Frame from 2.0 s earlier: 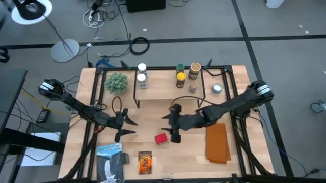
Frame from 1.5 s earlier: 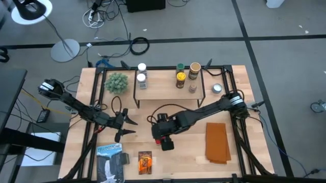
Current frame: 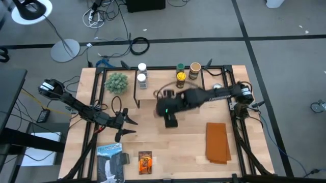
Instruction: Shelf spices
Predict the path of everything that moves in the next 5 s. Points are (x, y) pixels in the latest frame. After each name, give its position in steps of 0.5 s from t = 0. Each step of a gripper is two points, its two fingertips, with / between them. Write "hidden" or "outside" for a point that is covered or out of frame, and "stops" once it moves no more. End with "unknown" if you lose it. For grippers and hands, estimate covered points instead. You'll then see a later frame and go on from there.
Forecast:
red-lidded spice tin: (160, 111) (162, 100) (163, 89) (164, 81) (165, 80) (165, 80) hidden (165, 80) stops
robot's right gripper: (162, 116)/(162, 107) (163, 88)/(163, 80) (164, 84)/(164, 76) (164, 84)/(164, 76) (163, 82)/(164, 72) (163, 83)/(163, 73) (164, 102)/(164, 101) (154, 132)/(154, 132) (147, 139)/(146, 138) (166, 135)/(166, 135) (170, 138)/(170, 138)

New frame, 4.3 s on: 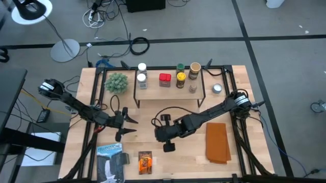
black spice tin: (125, 159) (125, 159) (125, 159) (125, 159) (126, 159) (129, 160) hidden (152, 135) (154, 129) stops
orange seasoning packet: (145, 163) (145, 163) (145, 163) (145, 163) (149, 160) (158, 152) (167, 145) stops
robot's left gripper: (138, 123)/(137, 131) (139, 121)/(137, 128) (147, 122)/(147, 130) (130, 126)/(131, 128) (120, 147)/(120, 147) (124, 162)/(124, 162) (134, 156)/(134, 156) (146, 135)/(146, 135) (147, 131)/(147, 131) (154, 153)/(154, 153) (140, 130)/(140, 130)
robot's right gripper: (159, 135)/(159, 135) (172, 138)/(172, 138) (158, 140)/(158, 140) (148, 149)/(148, 149) (145, 159)/(145, 159) (159, 149)/(159, 149) (178, 141)/(178, 141) (183, 147)/(183, 147) (187, 146)/(187, 146) (180, 157)/(180, 157) (174, 149)/(174, 149)

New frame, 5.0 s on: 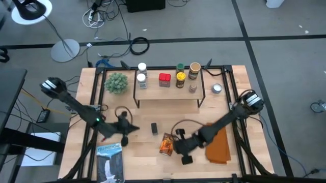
robot's left gripper: (140, 130)/(140, 130) (136, 124)/(136, 124) stops
robot's right gripper: (174, 149)/(174, 149) (169, 122)/(169, 122) (155, 121)/(155, 121) (153, 123)/(150, 121) (159, 126)/(152, 122) (157, 129)/(150, 129) (156, 128)/(150, 126) (155, 132)/(148, 130) (153, 129)/(144, 124) (155, 127)/(145, 123) (158, 127)/(148, 128)

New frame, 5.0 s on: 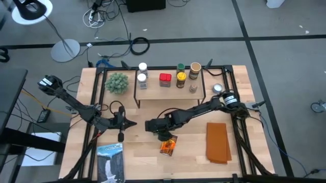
black spice tin: (154, 129) (154, 129) (156, 107) (159, 89) (166, 88) (167, 90) (168, 90) hidden hidden hidden hidden
robot's right gripper: (158, 127)/(148, 128) (156, 127)/(150, 127) (157, 117)/(154, 115) (167, 86)/(167, 82) (172, 90)/(172, 85) (171, 90)/(171, 83) (171, 90)/(171, 84) (168, 95)/(168, 94) (165, 95)/(165, 95) (163, 91)/(163, 91) (163, 88)/(163, 88)

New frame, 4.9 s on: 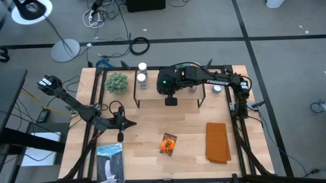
orange seasoning packet: (168, 144) (168, 144) (168, 144) (168, 144) (168, 144) (168, 144) (167, 144) (162, 144) (162, 140) (159, 112) (156, 78)
robot's right gripper: (163, 90)/(163, 90) (162, 90)/(162, 90) (164, 89)/(164, 89) (166, 93)/(166, 93) (179, 113)/(179, 113) (183, 130)/(183, 130) (177, 139)/(177, 136) (167, 141)/(168, 133) (164, 136)/(164, 136) (163, 116)/(163, 116) (157, 77)/(157, 77)

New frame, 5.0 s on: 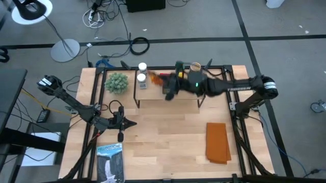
orange seasoning packet: (156, 78) (156, 62) (154, 67) (155, 67) (157, 67) (157, 68) stops
robot's right gripper: (157, 77)/(157, 77) (157, 57)/(157, 57) (155, 62)/(155, 62) (156, 64)/(156, 63) (157, 64)/(158, 63) (158, 64)/(158, 64) stops

